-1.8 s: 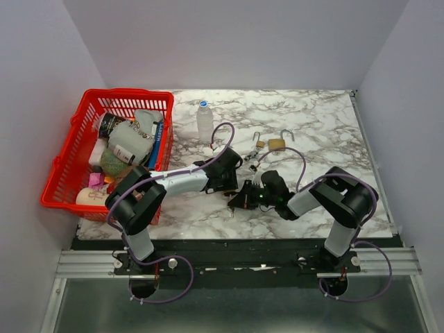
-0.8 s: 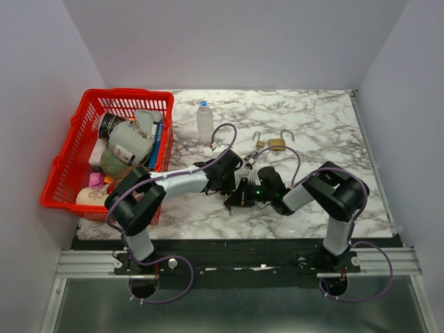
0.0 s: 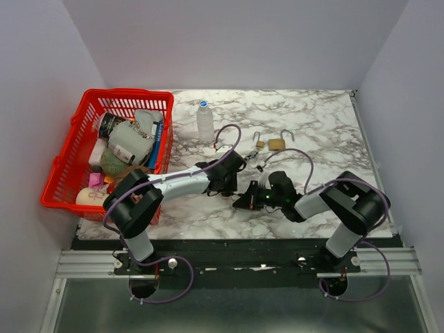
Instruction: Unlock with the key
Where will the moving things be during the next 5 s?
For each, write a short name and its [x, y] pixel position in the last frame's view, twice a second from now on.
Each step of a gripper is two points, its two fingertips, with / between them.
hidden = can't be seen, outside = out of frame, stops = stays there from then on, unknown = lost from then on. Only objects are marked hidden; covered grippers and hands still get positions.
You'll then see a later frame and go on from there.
small keys on a ring: [234, 206] [247, 201] [257, 194] [254, 196] [253, 195] [253, 193] [253, 194] [253, 192] [250, 197] stops
robot's left gripper: [223, 186]/[233, 186] [214, 184]/[228, 183] [223, 156]/[246, 158] [247, 168]/[259, 178] [255, 180]/[259, 188] [258, 184]/[258, 184] [257, 182]/[257, 182] stops
robot's right gripper: [234, 204]/[234, 204] [247, 201]/[247, 201] [257, 193]/[257, 193] [256, 192]/[256, 192] [254, 193]/[254, 193] [254, 195]/[254, 193] [255, 198]/[256, 190] [253, 196]/[253, 189] [249, 196]/[250, 192] stops

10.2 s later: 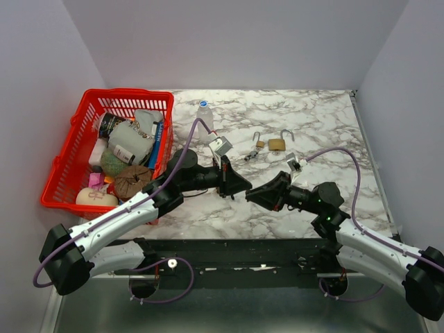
yellow padlock: [222, 185] [222, 185] [222, 185] [222, 185] [222, 185] [222, 185] [222, 186] [223, 187] [223, 190] [223, 193] [223, 195]
small keys on a ring: [247, 196] [247, 196] [247, 196] [247, 196] [249, 193] [261, 196] [254, 207] [244, 219] [235, 224] [229, 220] [229, 217]
robot's left gripper: [252, 185]/[252, 185] [252, 186]/[252, 186] [253, 187]/[253, 187] [253, 186]/[253, 186] [232, 161]/[250, 167] [214, 179]/[233, 181] [214, 186]/[230, 188] [217, 186]/[227, 185] [219, 195]/[229, 191] [219, 198]/[229, 193] [219, 200]/[229, 196]
robot's right gripper: [246, 195]/[247, 193] [247, 196]/[248, 192] [247, 196]/[249, 190] [247, 193]/[247, 193] [251, 192]/[251, 192] [262, 196]/[262, 196] [266, 200]/[266, 200] [251, 215]/[251, 215] [232, 222]/[232, 222] [232, 219]/[232, 219] [228, 212]/[228, 212]

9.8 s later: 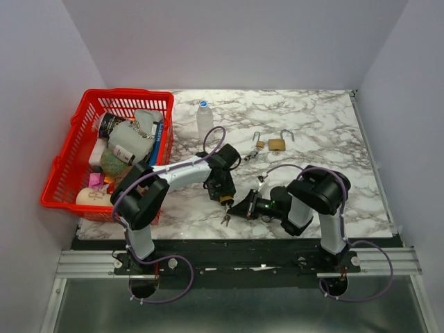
yellow padlock: [225, 197] [225, 197] [225, 197] [225, 197] [225, 196] [226, 196] [228, 196] [228, 196] [228, 195] [227, 192] [227, 188]
small keys on a ring: [226, 216] [227, 215] [227, 215] [227, 214] [227, 214] [227, 214] [227, 214] [230, 213] [233, 212] [239, 206] [249, 198]
robot's left gripper: [221, 200]/[232, 197] [221, 200]/[232, 197] [221, 201]/[231, 198] [220, 200]/[231, 197] [220, 200]/[231, 197] [221, 201]/[231, 198] [224, 200]/[234, 195] [225, 199]/[235, 194] [222, 197]/[233, 194] [215, 194]/[226, 190] [212, 189]/[222, 186]
robot's right gripper: [228, 210]/[228, 210] [227, 210]/[227, 210] [227, 209]/[227, 209] [227, 209]/[227, 209] [227, 208]/[227, 208] [227, 208]/[227, 208] [228, 207]/[228, 207] [228, 205]/[228, 205] [234, 206]/[234, 206] [239, 205]/[239, 205] [243, 202]/[243, 202]

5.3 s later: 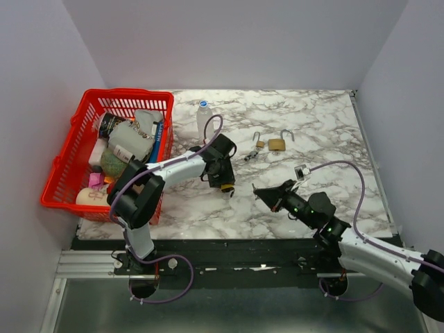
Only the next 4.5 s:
yellow padlock: [226, 185] [241, 178] [241, 173] [239, 170] [235, 164] [235, 166] [239, 166] [245, 166] hidden hidden
small keys on a ring: [255, 192] [268, 195] hidden [275, 201] [275, 201] hidden hidden hidden hidden hidden
robot's left gripper: [223, 186]/[233, 183] [245, 176]/[254, 177] [237, 167]/[246, 169] [235, 165]/[244, 166] [231, 162]/[240, 160] [230, 166]/[238, 163] [228, 166]/[240, 162] [227, 167]/[246, 164] [233, 168]/[249, 164] [242, 167]/[249, 165]
robot's right gripper: [256, 190]/[256, 190] [272, 194]/[272, 194] [274, 196]/[276, 196] [260, 182]/[275, 181] [237, 185]/[248, 178] [226, 174]/[237, 169] [229, 171]/[234, 168] [240, 169]/[246, 165] [243, 171]/[249, 167] [241, 173]/[247, 168]

